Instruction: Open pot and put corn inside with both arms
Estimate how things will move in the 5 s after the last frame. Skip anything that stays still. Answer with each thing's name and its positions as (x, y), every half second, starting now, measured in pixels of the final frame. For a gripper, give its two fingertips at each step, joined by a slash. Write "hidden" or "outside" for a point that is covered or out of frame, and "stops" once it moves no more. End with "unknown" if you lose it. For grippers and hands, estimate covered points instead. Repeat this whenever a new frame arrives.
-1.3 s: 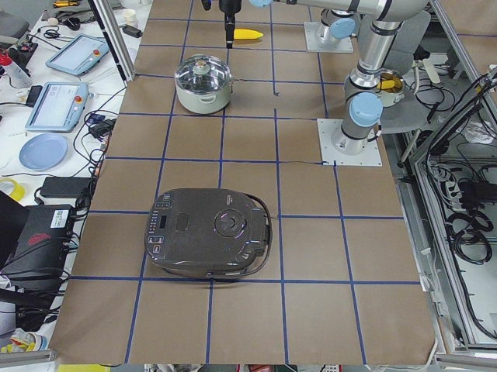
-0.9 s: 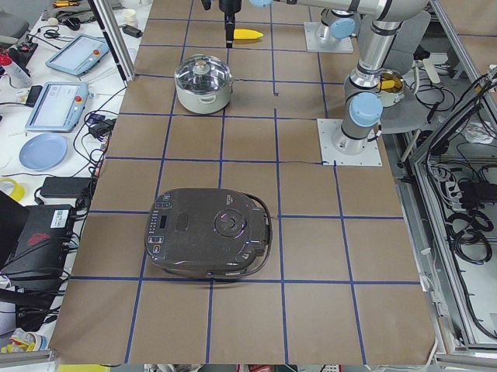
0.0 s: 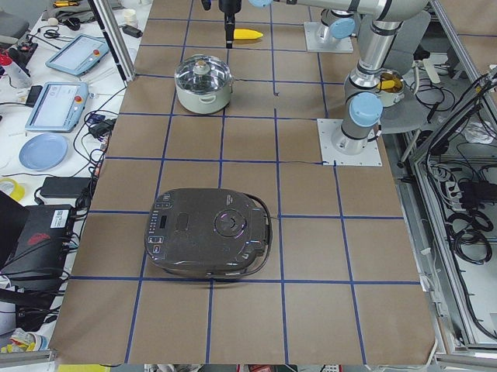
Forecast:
glass pot lid: (203, 73) (203, 73) (203, 73) (203, 73) (203, 73) (201, 73) (197, 72) (193, 72) (194, 92) (201, 135) (207, 150)
yellow corn cob: (245, 34) (245, 34) (245, 34) (245, 34) (245, 34) (245, 34) hidden hidden hidden (206, 33) hidden
left gripper: (230, 48)/(230, 46) (228, 50)/(228, 47) (226, 52)/(226, 49) (217, 57)/(217, 53) (206, 64)/(206, 59) (197, 69)/(197, 63) (193, 68)/(194, 63) (189, 68)/(190, 63) (190, 87)/(191, 83) (197, 131)/(198, 126) (200, 141)/(201, 136)
right gripper: outside outside outside outside outside outside outside outside (231, 29)/(231, 24) (208, 36)/(208, 30) (201, 52)/(202, 46)

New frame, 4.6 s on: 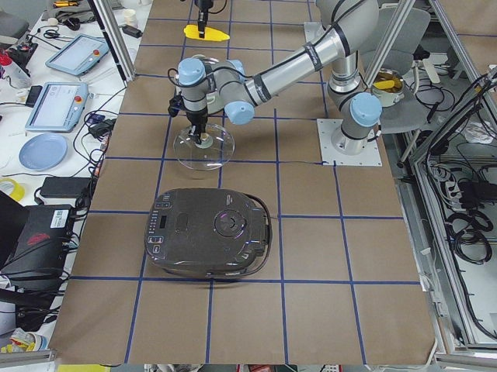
glass pot lid: (203, 146) (209, 151) (214, 156) stops
yellow corn cob: (206, 33) hidden hidden hidden (202, 87) stops
left gripper: (199, 143)/(200, 138) (200, 141)/(201, 135) (201, 139)/(203, 133) (205, 112)/(206, 107) (209, 74)/(209, 70) (215, 60)/(215, 57) (220, 51)/(220, 49) stops
right gripper: (201, 38)/(202, 32) (201, 58)/(202, 51) (201, 77)/(201, 71) (197, 77)/(198, 72) (192, 68)/(193, 63) outside outside outside outside outside outside

